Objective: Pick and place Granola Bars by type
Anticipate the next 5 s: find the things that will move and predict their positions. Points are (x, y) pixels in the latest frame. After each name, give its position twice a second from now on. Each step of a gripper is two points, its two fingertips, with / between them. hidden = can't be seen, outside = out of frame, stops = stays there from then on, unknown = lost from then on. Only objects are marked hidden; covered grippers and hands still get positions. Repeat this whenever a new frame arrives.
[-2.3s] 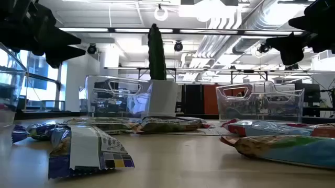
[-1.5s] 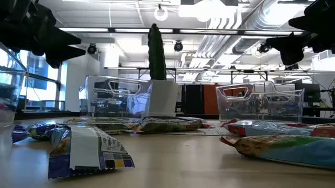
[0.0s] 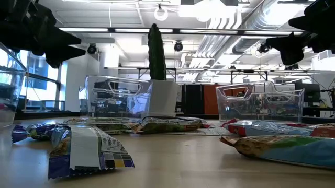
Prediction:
robot's left gripper: (85, 52)/(81, 43) (85, 52)/(81, 43) (85, 52)/(81, 43) (85, 52)/(81, 43) (85, 52)/(81, 43) (85, 52)/(81, 43) (84, 51)/(79, 42) (87, 40)/(82, 29) (87, 34)/(83, 23) (88, 5)/outside (100, 3)/outside
robot's right gripper: (288, 24)/(268, 40) (288, 24)/(268, 40) (288, 24)/(268, 40) (287, 26)/(268, 38) (285, 28)/(267, 33) (278, 26)/(264, 32) (308, 4)/(277, 23) (278, 4)/(265, 20) outside outside/(231, 5) (192, 71)/(198, 72)

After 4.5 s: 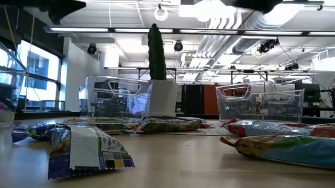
light blue and red granola bar: (189, 123) (189, 123) (189, 123) (189, 123) (188, 122) (187, 88) (224, 56) (250, 69) (254, 100) (256, 119) (256, 119)
robot's left gripper: (88, 5)/outside (100, 3)/outside (101, 6)/(104, 1) (101, 6)/(104, 1) (101, 6)/(104, 1) (101, 6)/(104, 1) (101, 7)/(104, 1) (101, 6)/(104, 1) (101, 6)/(104, 1) (101, 8)/(103, 3) (100, 11)/(103, 5)
robot's right gripper: outside/(231, 5) (192, 71)/(198, 72) (181, 109)/(189, 106) (185, 129)/(193, 123) (184, 128)/(188, 126) (174, 87)/(177, 87) (231, 40)/(233, 41) (258, 80)/(261, 80) (246, 81)/(249, 82) (226, 53)/(226, 55) (215, 32)/(214, 35)

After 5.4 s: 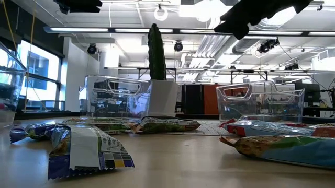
light blue and red granola bar: (277, 126) (277, 126) (277, 126) (277, 126) (277, 126) (252, 62) (254, 67) (260, 91) (257, 107) (261, 116) (264, 118)
robot's right gripper: (220, 20)/(215, 29) (274, 25)/(258, 42) (295, 110)/(275, 108) (301, 140)/(281, 133) (294, 135)/(286, 133) (266, 64)/(262, 64) (269, 60)/(268, 57) (275, 89)/(274, 87) (276, 103)/(276, 101) (272, 109)/(272, 106) (271, 93)/(270, 89)

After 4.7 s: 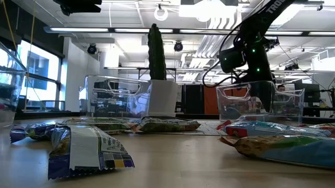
light blue and red granola bar: (322, 128) (322, 128) (322, 128) (322, 128) (322, 128) (322, 128) (320, 127) (303, 97) (284, 84) (271, 94) (258, 104)
robot's right gripper: (271, 110)/(271, 105) (254, 77)/(254, 75) (276, 62)/(268, 63) outside/(328, 110) outside outside outside outside (281, 57)/(277, 55) (263, 71)/(264, 69) (258, 101)/(258, 100)

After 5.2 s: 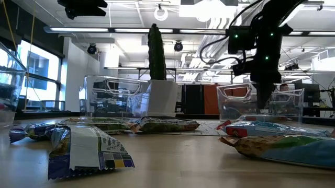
light blue and red granola bar: (264, 118) (277, 119) stops
light blue and red granola bar: (252, 108) (250, 116) (248, 118) stops
light blue and red granola bar: (275, 130) (275, 130) (275, 130) (275, 130) (275, 130) (275, 130) (274, 130) (272, 117) (271, 95) (269, 74) (265, 101)
clear plastic bin: (260, 103) (269, 103) stops
robot's right gripper: (260, 108)/(260, 107) (259, 113)/(259, 112) (259, 98)/(258, 96) (234, 49)/(232, 56) (262, 84)/(251, 91) (287, 119)/(277, 122) (301, 157)/(288, 147) (305, 142)/(298, 139) (269, 59)/(268, 58) (273, 75)/(275, 73) (273, 106)/(275, 105)

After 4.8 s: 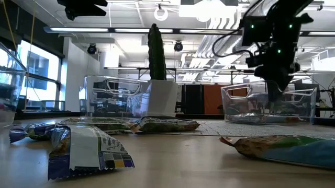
light blue and red granola bar: (266, 98) (263, 105) (267, 113) stops
green granola bar: (167, 125) (167, 125) (167, 125) (167, 125) (167, 125) (167, 125) (166, 125) (163, 122) (159, 103) (135, 58) (110, 58)
robot's left gripper: (107, 14)/(108, 5) (107, 14)/(108, 5) (107, 13)/(108, 5) (116, 18)/(115, 8) (149, 48)/(151, 40) (160, 102)/(166, 100) (157, 120)/(164, 119) (156, 130)/(163, 131) (157, 104)/(159, 103) (133, 51)/(135, 53) (113, 73)/(115, 74)
robot's right gripper: (272, 99)/(274, 98) (270, 107)/(272, 106) (263, 104)/(267, 103) (226, 59)/(230, 60) (210, 45)/(213, 48) (212, 47)/(215, 50) (215, 50)/(218, 53) (215, 50)/(218, 53) (215, 51)/(218, 53) (219, 53)/(222, 56) (220, 54)/(223, 56)

